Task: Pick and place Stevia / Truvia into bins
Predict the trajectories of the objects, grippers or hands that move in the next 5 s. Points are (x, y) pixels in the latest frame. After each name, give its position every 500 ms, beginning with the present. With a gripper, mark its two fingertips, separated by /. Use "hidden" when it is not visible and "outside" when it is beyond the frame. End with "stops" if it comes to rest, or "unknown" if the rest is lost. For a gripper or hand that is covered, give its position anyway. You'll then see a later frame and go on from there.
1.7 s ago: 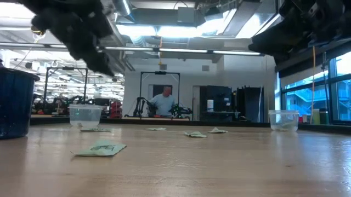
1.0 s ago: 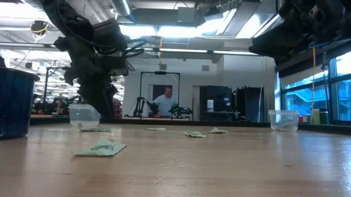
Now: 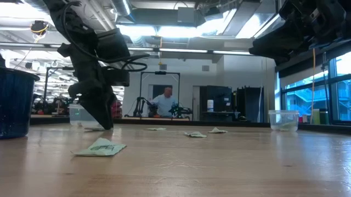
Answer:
green sweetener packet: (98, 129) (101, 127) (95, 126) (96, 100) (93, 90) (91, 98) (90, 105) (90, 112) (90, 115) stops
robot's left gripper: (107, 131)/(105, 131) (107, 132)/(106, 132) (104, 126)/(104, 126) (106, 95)/(106, 95) (96, 87)/(96, 87) (93, 94)/(93, 94) (92, 105)/(92, 105) (93, 109)/(93, 110) (91, 108)/(92, 109) (93, 99)/(94, 100) (120, 80)/(121, 79)

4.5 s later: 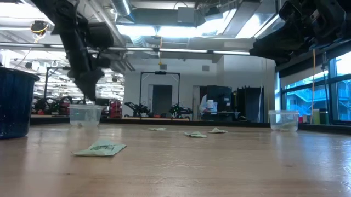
green sweetener packet: (156, 129) (156, 129) (156, 129) (156, 129) (156, 129) (156, 129) (155, 128) (152, 126) (138, 117) (115, 100) (95, 101)
robot's left gripper: (93, 99)/(94, 100) (120, 80)/(121, 79) (144, 84)/(145, 81) (160, 103)/(160, 101) (156, 125)/(156, 125) (155, 130)/(155, 131) (154, 132)/(154, 133) (153, 130)/(153, 131) (138, 113)/(138, 113) (115, 88)/(115, 88) (90, 100)/(90, 100)

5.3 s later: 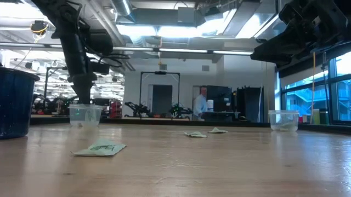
robot's left gripper: (88, 105)/(89, 105) (88, 105)/(89, 105) (95, 99)/(96, 100) (124, 80)/(123, 79) (128, 49)/(117, 42) (120, 78)/(104, 68) (112, 115)/(94, 108) (110, 130)/(95, 125) (108, 141)/(93, 138) (104, 142)/(95, 140) (97, 144)/(89, 144)

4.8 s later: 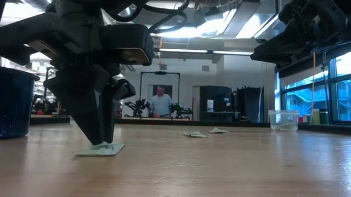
green printed sweetener packet: (100, 149) (99, 150) (92, 150) (100, 128) (110, 90) (102, 93) (90, 104) (86, 112) (85, 118) stops
robot's left gripper: (99, 143)/(91, 143) (91, 155)/(85, 155) (88, 154)/(88, 154) (104, 114)/(104, 114) (114, 72)/(114, 72) (106, 66)/(106, 66) (91, 93)/(91, 93) (87, 102)/(87, 102) (93, 92)/(94, 93) (119, 50)/(118, 47) (116, 48)/(113, 43)
robot's right gripper: (254, 51)/(251, 56) (254, 51)/(251, 56) (254, 51)/(251, 56) (254, 51)/(251, 56) (254, 51)/(251, 56) (254, 51)/(251, 56) (254, 51)/(251, 56) (254, 51)/(251, 56) (254, 51)/(251, 56) (253, 48)/(249, 53) (233, 58)/(235, 63)

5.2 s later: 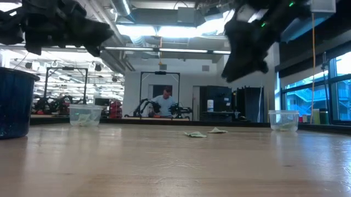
crumpled pale green packet: (218, 131) (218, 131) (218, 131) (220, 130) (227, 123) (256, 95) (274, 94) (283, 106) (285, 118) (284, 123) (284, 125)
robot's left gripper: (113, 32)/(109, 27) (107, 26)/(101, 21) (107, 28)/(102, 22) (107, 29)/(102, 24) (107, 31)/(102, 26) stops
robot's right gripper: (223, 75)/(228, 79) (223, 119)/(229, 121) (221, 131)/(228, 132) (228, 137)/(230, 137) (231, 129)/(231, 129) (254, 90)/(254, 90) (281, 89)/(281, 89) (287, 101)/(287, 101) (288, 111)/(288, 111) (287, 108)/(293, 104) (229, 88)/(232, 88)

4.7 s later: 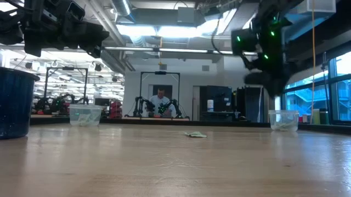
crumpled pale green packet: (195, 135) (195, 135) (195, 135) (195, 135) (190, 132) (190, 132) (208, 120) (253, 92) (282, 86) (287, 113) (287, 120)
robot's right gripper: (275, 100)/(281, 96) (205, 70)/(207, 72) (190, 95)/(190, 96) (187, 129)/(187, 128) (186, 135)/(187, 134) (187, 135)/(187, 134) (195, 127)/(195, 127) (252, 73)/(252, 73) (282, 89)/(282, 89) (286, 110)/(286, 110) (288, 117)/(290, 116)

